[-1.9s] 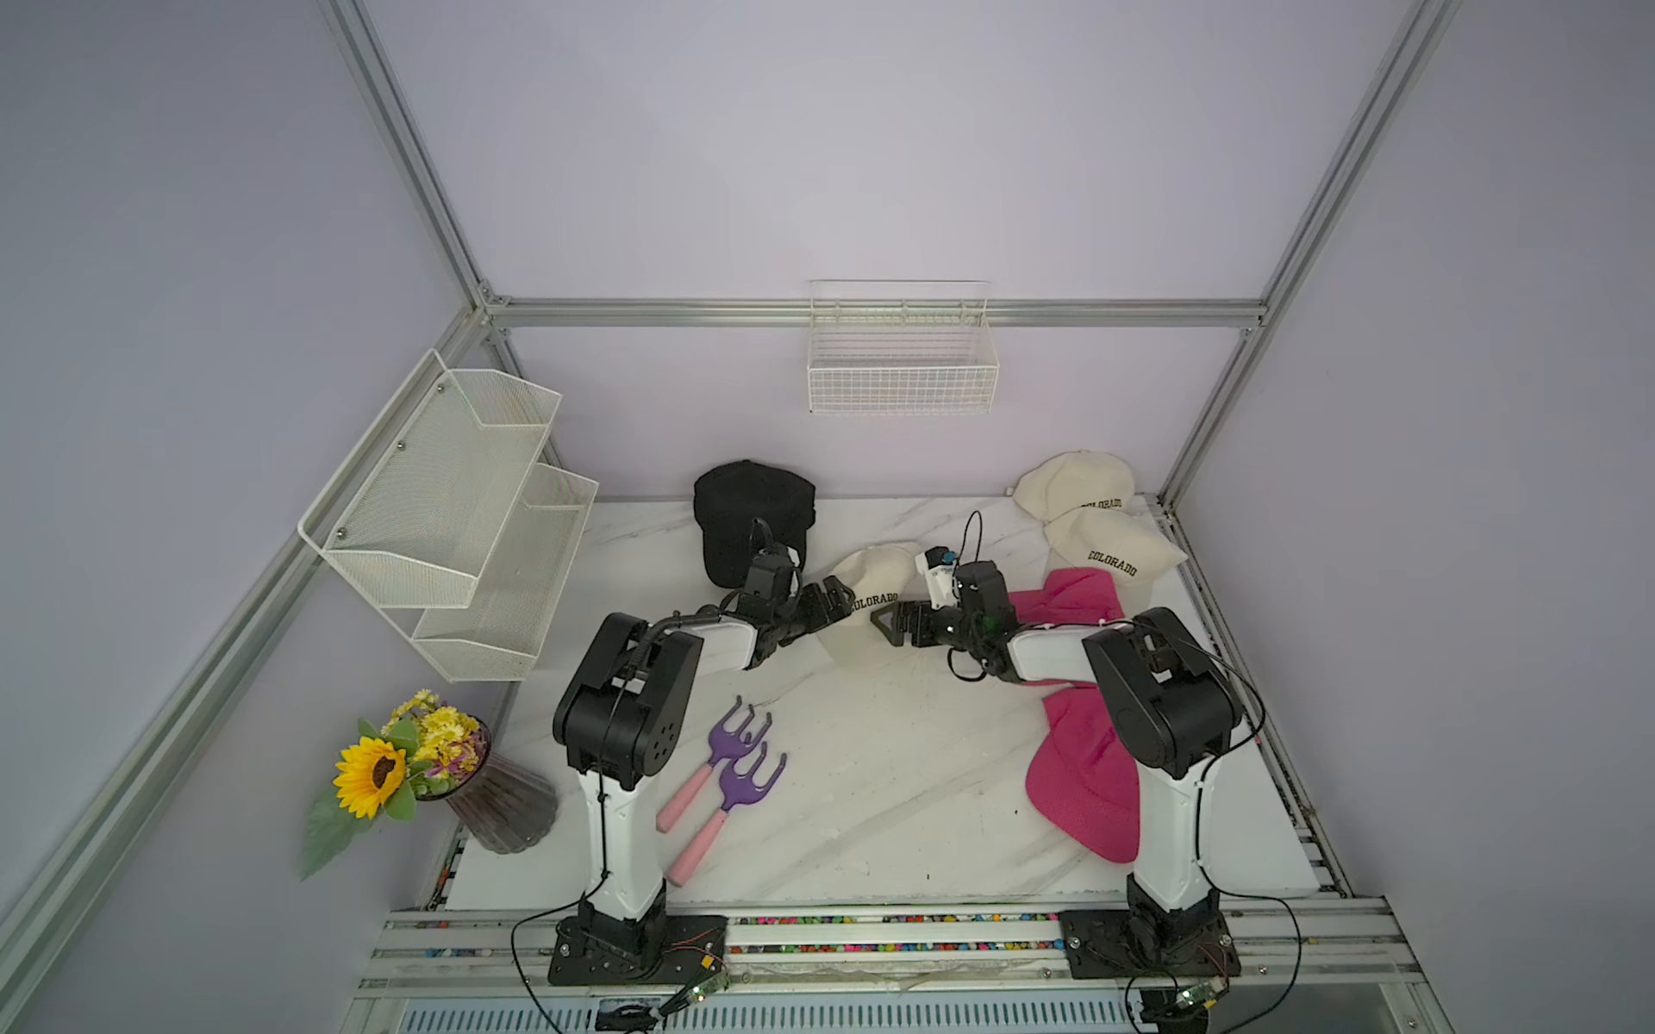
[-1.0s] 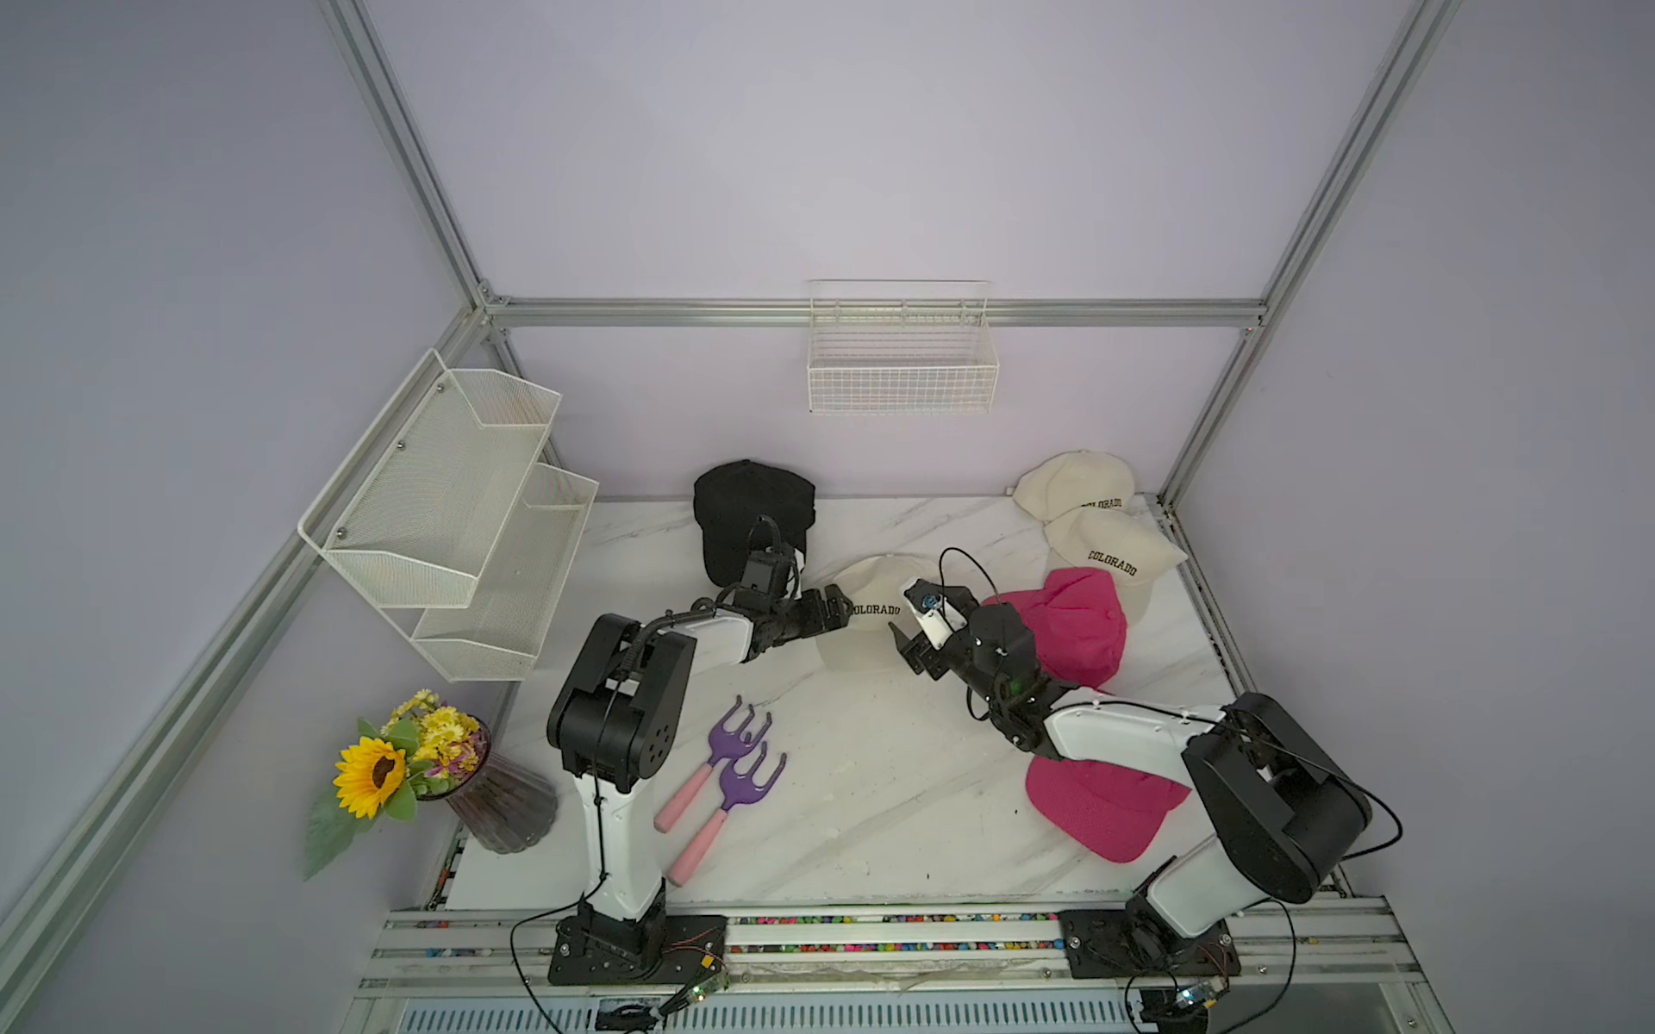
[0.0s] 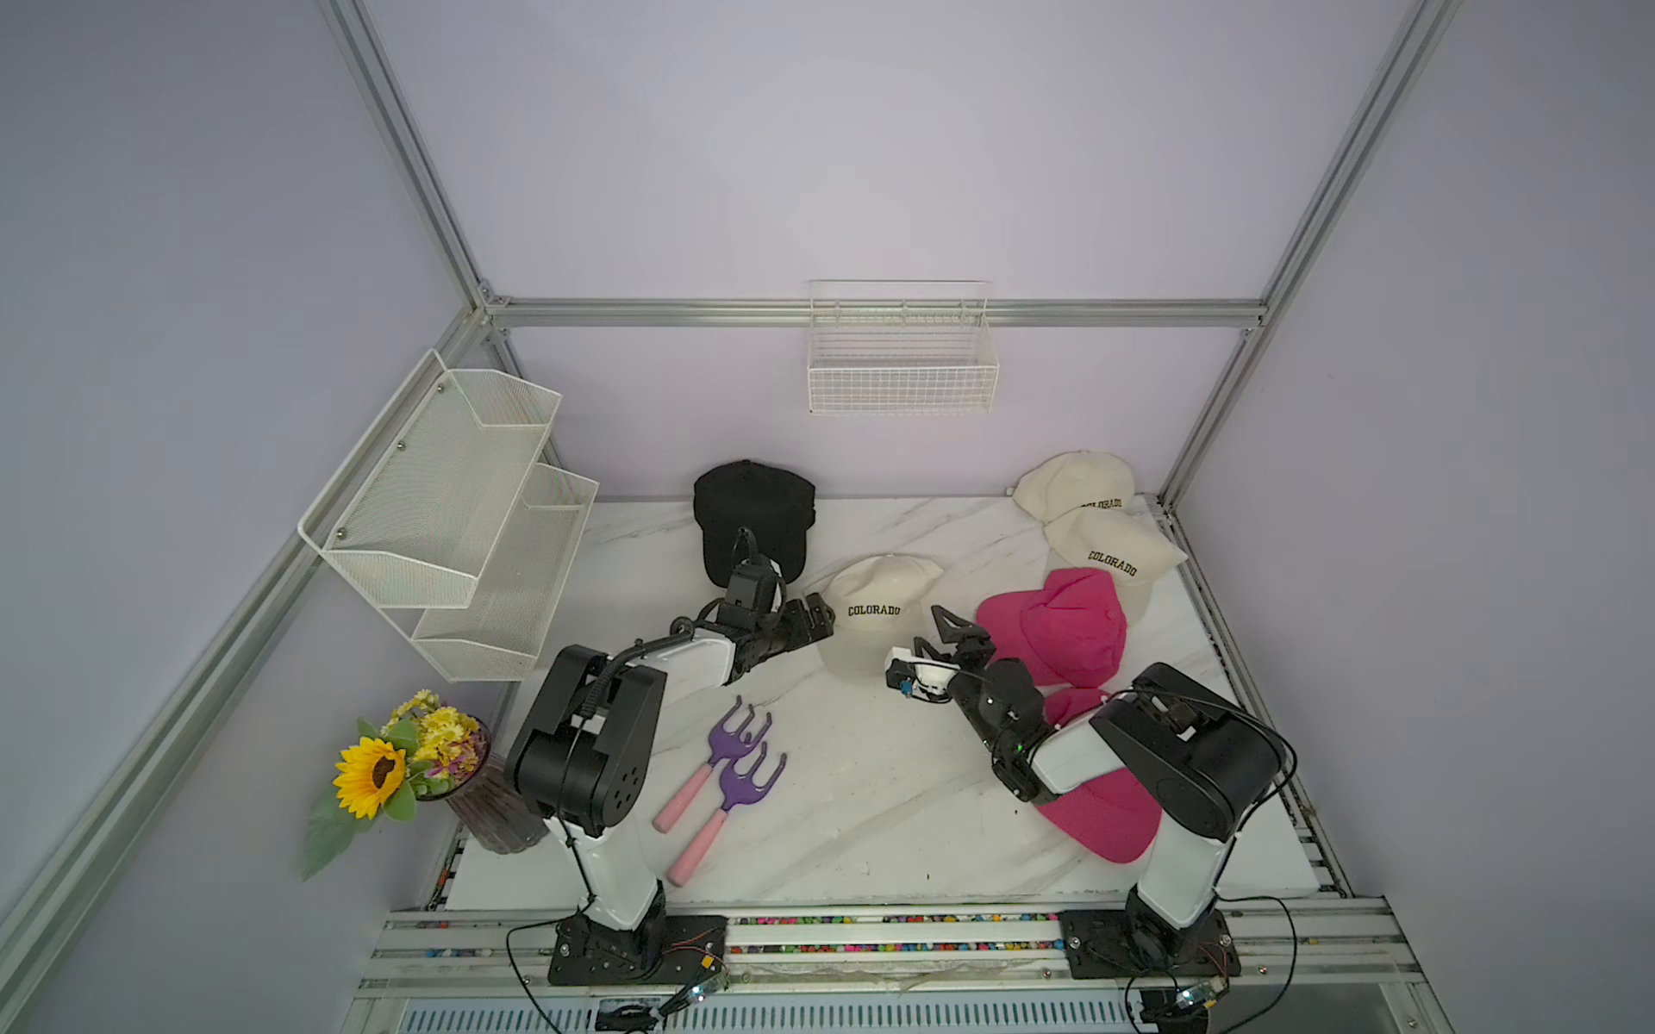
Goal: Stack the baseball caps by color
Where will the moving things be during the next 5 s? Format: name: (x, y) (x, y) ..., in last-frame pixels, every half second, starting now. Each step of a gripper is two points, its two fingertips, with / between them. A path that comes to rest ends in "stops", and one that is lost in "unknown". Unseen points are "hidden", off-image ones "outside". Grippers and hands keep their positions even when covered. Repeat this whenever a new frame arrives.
cream Colorado cap: (874, 615) (876, 613) (879, 605) (884, 590) (892, 567) (896, 559) (898, 563) (899, 573) (907, 580) stops
robot's left gripper: (784, 635)/(833, 615) (799, 639)/(845, 618) (819, 636)/(862, 615) (818, 628)/(858, 603) (857, 611)/(872, 580) (884, 586)/(885, 584) (868, 592)/(870, 591) (855, 601)/(857, 601) (868, 613)/(869, 614) stops
robot's right gripper: (917, 639)/(935, 608) (886, 674)/(896, 634) (890, 673)/(894, 644) (904, 629)/(904, 628) (907, 610)/(908, 608) (887, 621)/(900, 603) (920, 549)/(978, 518) (968, 531)/(1015, 505) (953, 554)/(987, 508) (955, 598)/(977, 560) (957, 598)/(958, 591)

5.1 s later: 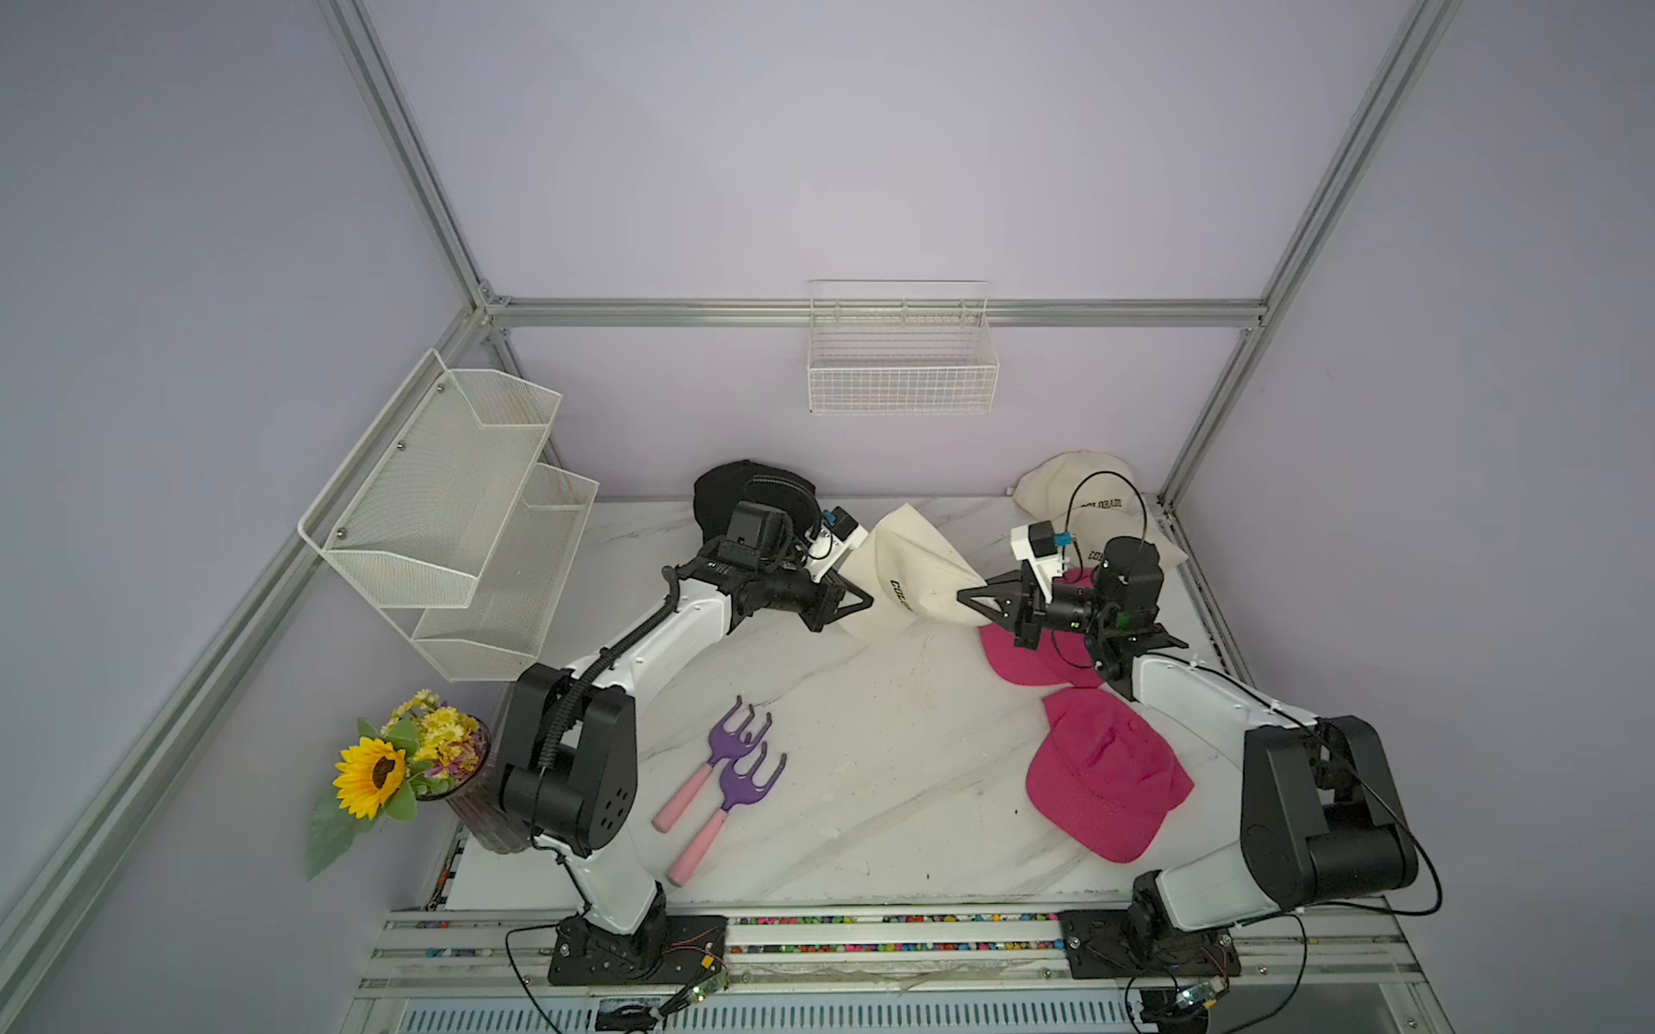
cream Colorado cap: (913, 569) (921, 548) (983, 551) (911, 584) (880, 601) (877, 614) (879, 624) (879, 623) (875, 621) (890, 631) (894, 636)
robot's left gripper: (869, 599)/(870, 600) (879, 575)/(881, 576) (805, 586)/(846, 598) (721, 557)/(782, 548) (723, 572)/(780, 554) (737, 583)/(792, 565) (762, 608)/(812, 590) (786, 613)/(831, 595) (811, 617)/(850, 600) (836, 670)/(872, 647) (822, 642)/(860, 621)
robot's right gripper: (960, 594)/(960, 592) (969, 565)/(969, 563) (943, 531)/(943, 529) (888, 606)/(888, 603) (889, 602)/(890, 600) (887, 626)/(887, 623) (880, 586)/(886, 563) (908, 522)/(964, 496) (914, 588)/(948, 595) (934, 580)/(966, 593) (932, 579)/(965, 591)

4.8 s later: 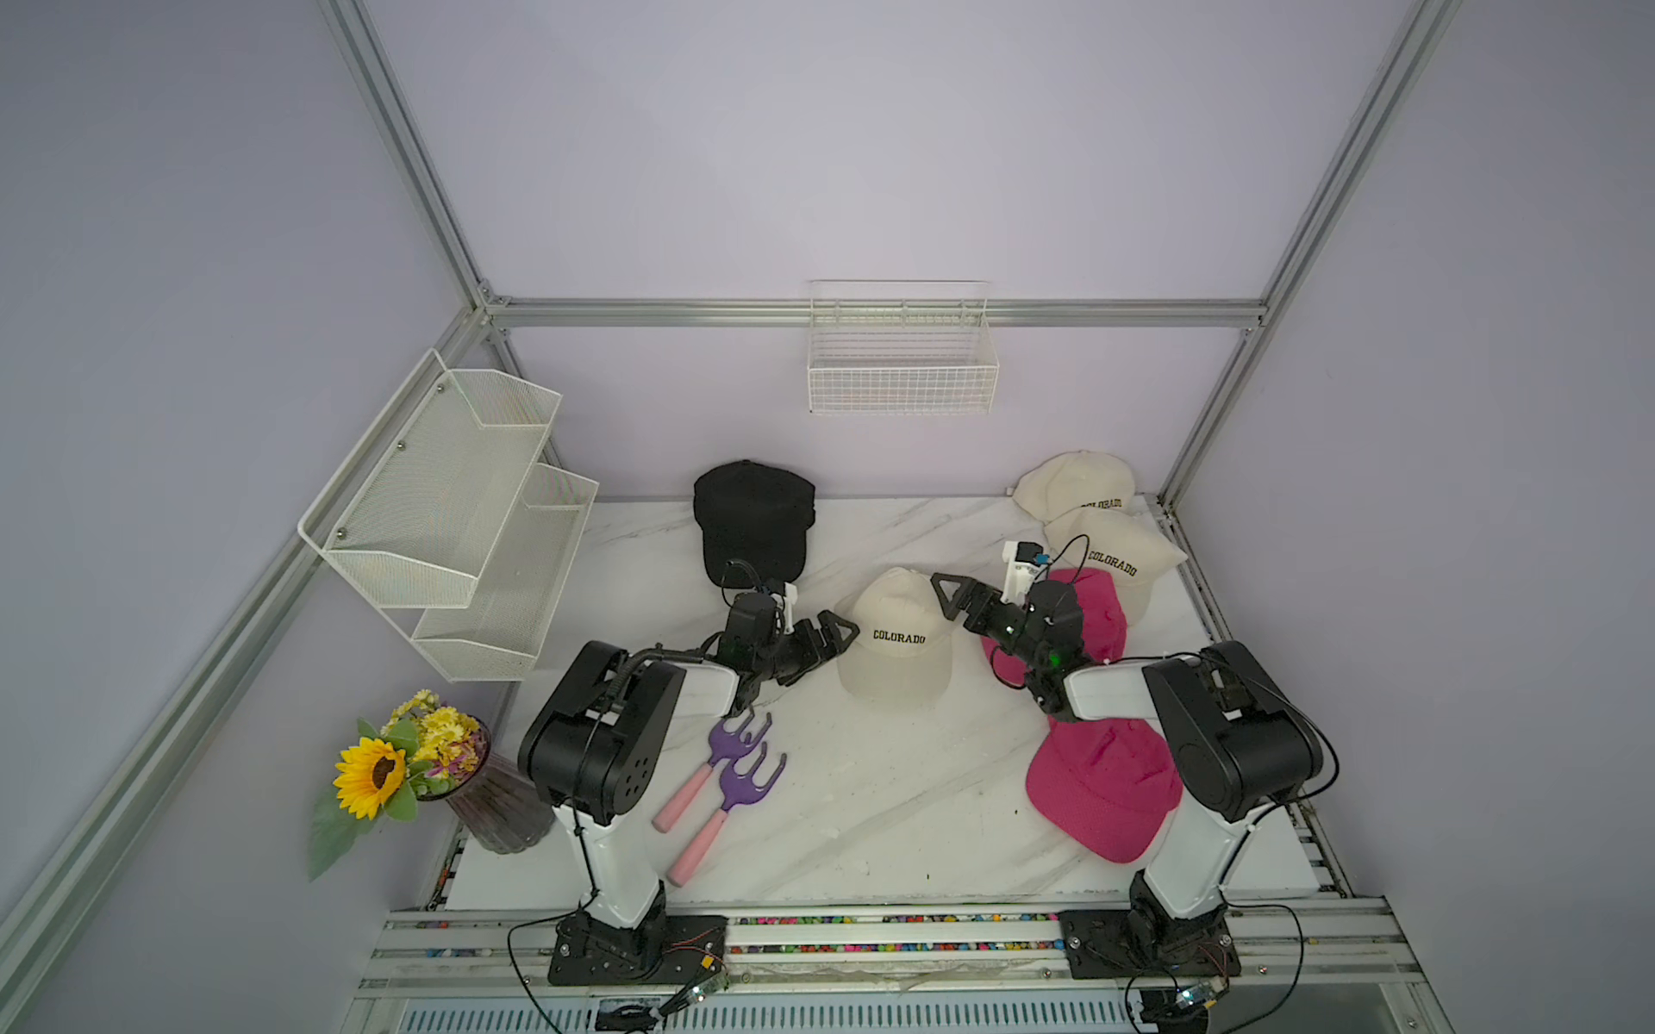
cream Colorado cap: (1112, 561) (1112, 561) (1111, 562) (1110, 563) (1108, 565) (1092, 580) (1080, 592) (1076, 592) (1090, 580) (1121, 544) (1059, 488)
pink cap: (1055, 628) (1055, 628) (1055, 628) (1055, 628) (1055, 629) (1049, 645) (1043, 658) stops
pink cap: (1107, 773) (1107, 773) (1107, 773) (1107, 773) (1107, 774) (1107, 794) (1107, 810) stops
robot's left gripper: (821, 655)/(858, 632) (833, 634)/(869, 615) (827, 639)/(863, 619) (811, 626)/(849, 604) (812, 617)/(851, 596) (813, 607)/(853, 587) (813, 608)/(854, 588) (814, 610)/(854, 591) (813, 612)/(855, 597) (818, 615)/(858, 600) (881, 577)/(916, 568)
robot's right gripper: (935, 577)/(968, 589) (914, 580)/(945, 592) (935, 546)/(968, 559) (1128, 498)/(1183, 517) (1130, 511)/(1190, 507) (1111, 531)/(1157, 524) (1080, 558)/(1127, 553) (1114, 522)/(1169, 534) (1098, 575)/(1135, 590) (1153, 526)/(1156, 528) (1127, 457)/(1129, 459)

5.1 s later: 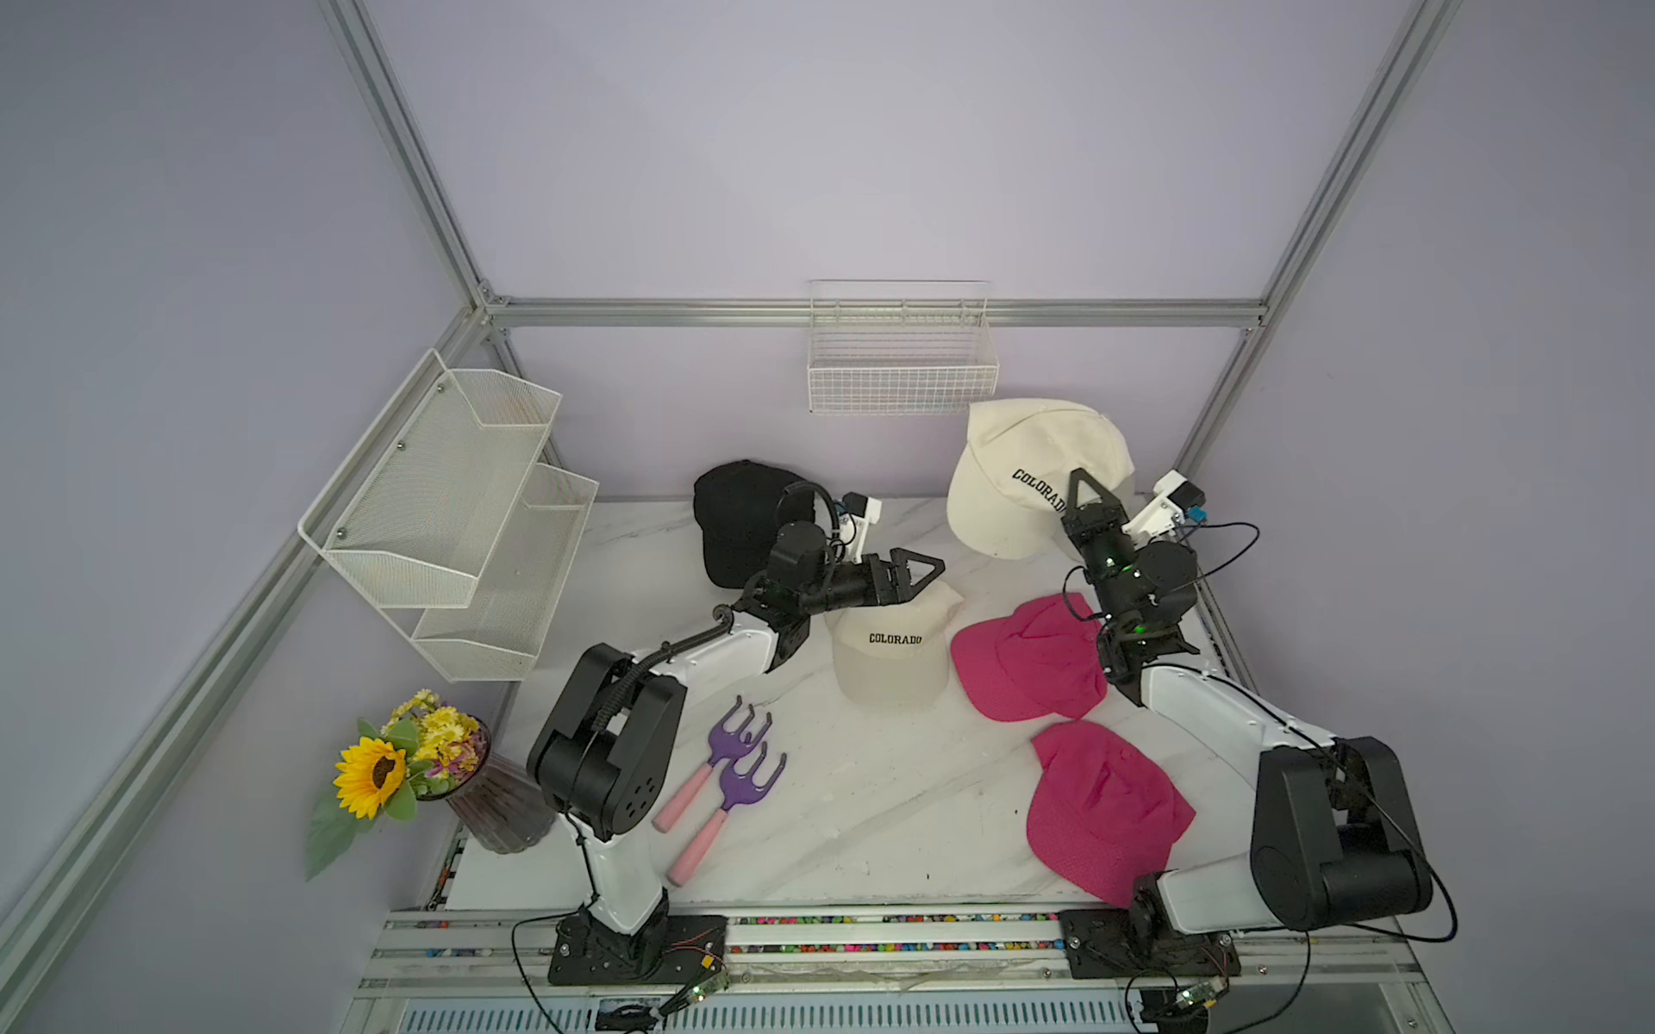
cream Colorado cap: (1037, 476) (1019, 486) (1009, 499) (942, 515) (946, 535) (951, 526) (954, 514) (927, 499) (919, 498) (905, 506) (922, 511)
robot's left gripper: (909, 570)/(942, 566) (935, 549)/(963, 555) (955, 547)/(957, 548) (891, 568)/(892, 569) (891, 583)/(892, 584) (894, 570)/(895, 571) (889, 548)/(890, 550) (880, 536)/(880, 537) (869, 525)/(872, 527) (852, 529)/(854, 530) (851, 545)/(858, 549)
robot's right gripper: (1081, 471)/(1082, 472) (1056, 491)/(1056, 492) (1047, 480)/(1078, 495) (1032, 521)/(1084, 491) (998, 567)/(1030, 517) (990, 564)/(1010, 528) (991, 560)/(992, 558) (974, 535)/(975, 533) (961, 541)/(962, 538) (932, 558)/(933, 555) (952, 557)/(953, 554)

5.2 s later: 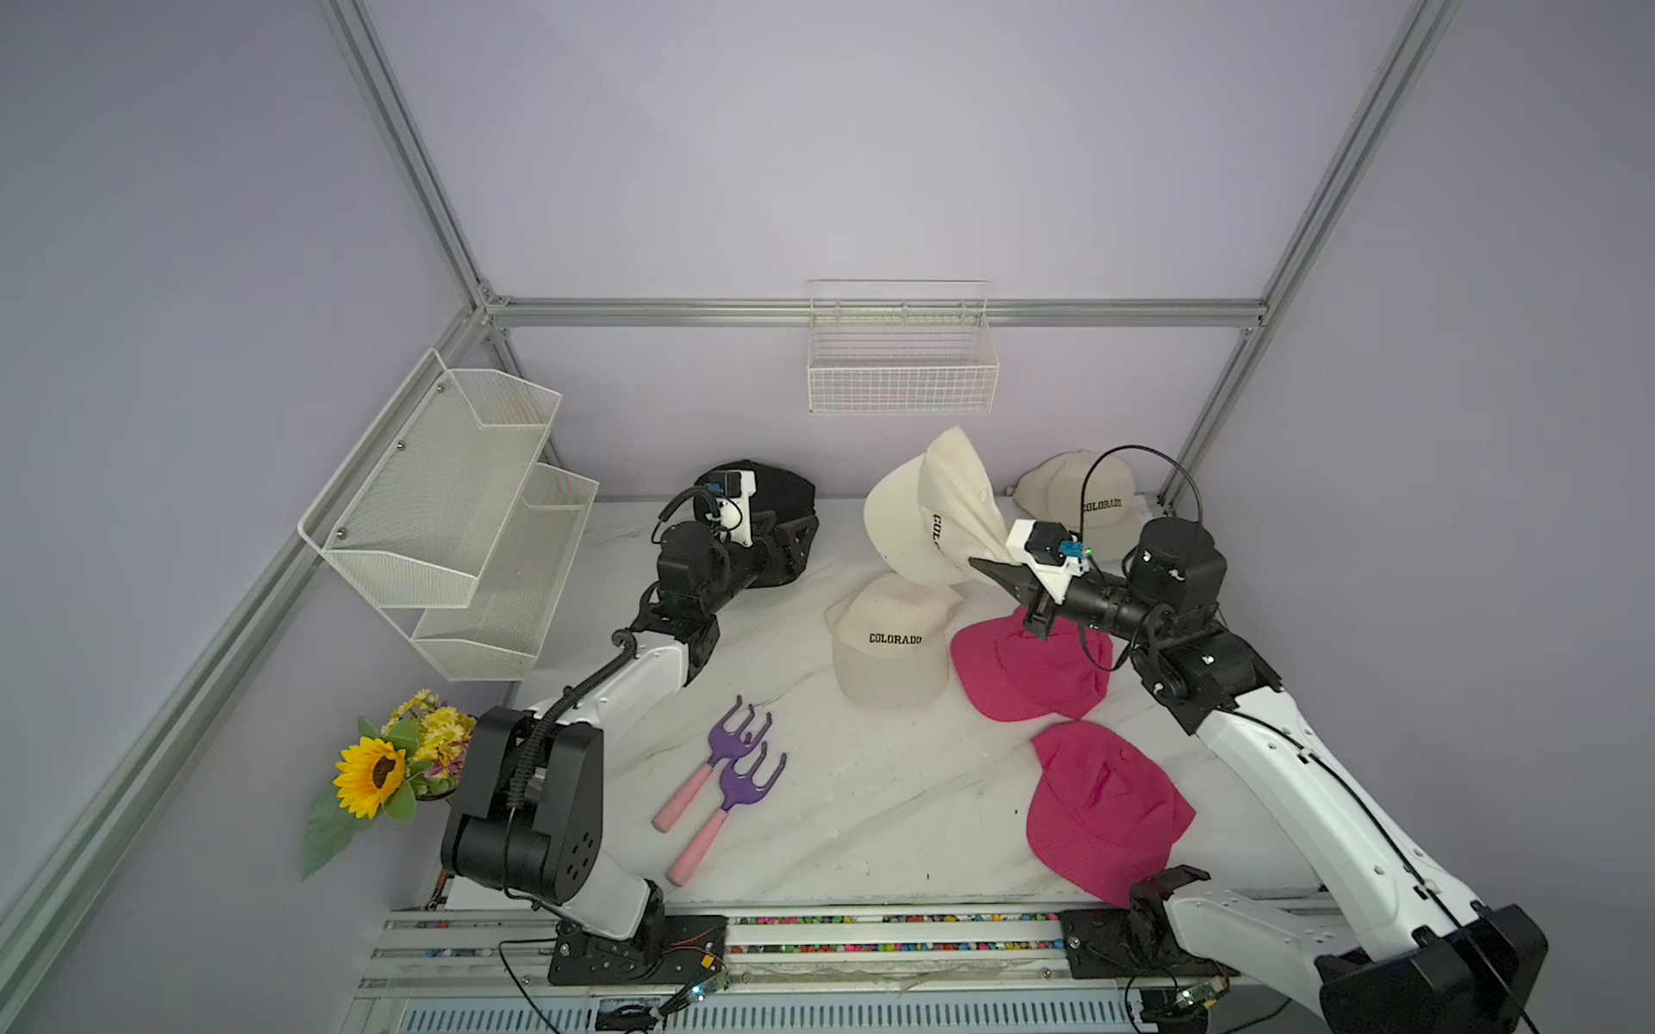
cream Colorado cap: (936, 512) (915, 553) (897, 595) (895, 597) (895, 593) (897, 613) (899, 616) (896, 624) (893, 633) (900, 639) (896, 650)
robot's left gripper: (779, 515)/(819, 522) (848, 500)/(884, 559) (894, 540)/(904, 609) (901, 561)/(902, 623) (901, 573)/(899, 607) (897, 592)/(897, 595) (876, 581)/(876, 584) (878, 582)/(878, 584) (868, 617)/(869, 619) stops
robot's right gripper: (971, 560)/(972, 557) (954, 594)/(956, 591) (921, 621)/(921, 618) (914, 620)/(914, 617) (921, 617)/(921, 614) (920, 625)/(921, 611) (962, 622)/(967, 600) (967, 610)/(968, 608) (953, 632)/(953, 630) (958, 617)/(959, 613) (946, 605)/(970, 573)

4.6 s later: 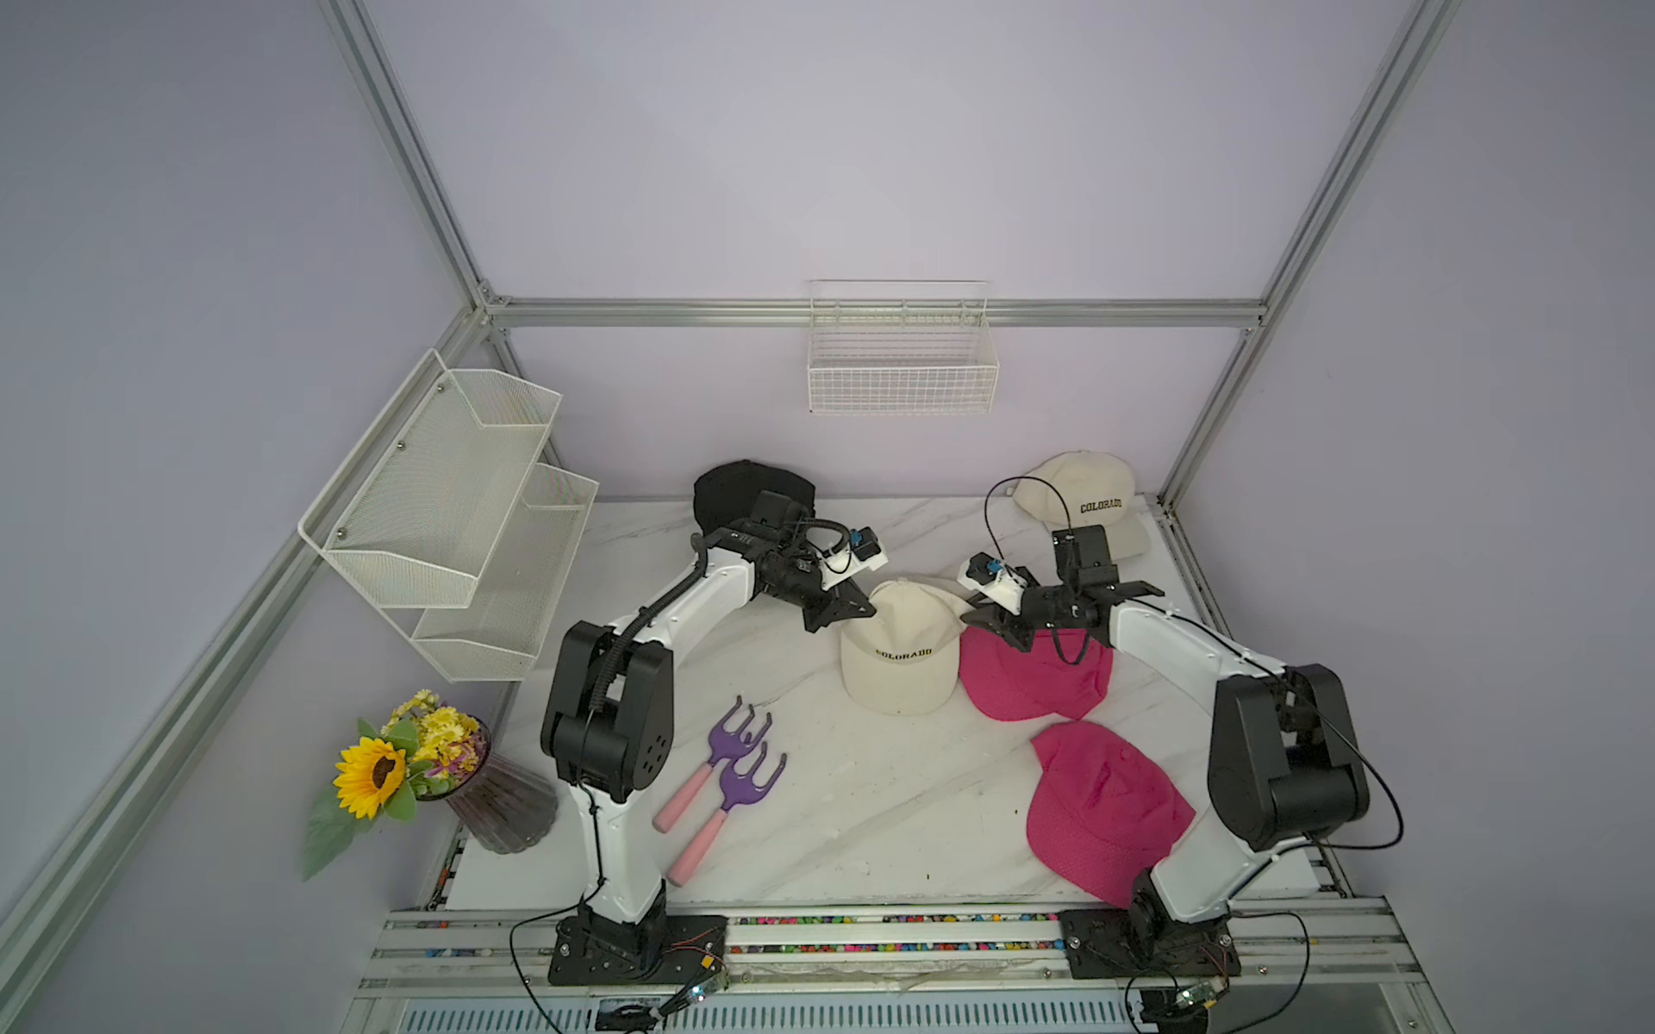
cream Colorado cap: (902, 644) (895, 651) (887, 659) (884, 662) (883, 651) (882, 642) (883, 637) (884, 631) stops
robot's left gripper: (874, 609)/(874, 611) (866, 611)/(866, 613) (862, 619)/(863, 620) (862, 618)/(863, 619) (863, 617)/(864, 618) (882, 590)/(883, 592) (885, 580)/(885, 582) (874, 593)/(881, 612) (869, 533)/(904, 552) (890, 581)/(924, 575) (895, 585)/(927, 577)
robot's right gripper: (963, 619)/(967, 605) (928, 628)/(951, 595) (892, 734)/(899, 698) (904, 744)/(905, 712) (906, 710)/(906, 708) (921, 688)/(922, 685) (924, 674)/(924, 671) (913, 691)/(913, 688) (907, 686)/(907, 684) (905, 675)/(904, 672) (902, 670)/(902, 667)

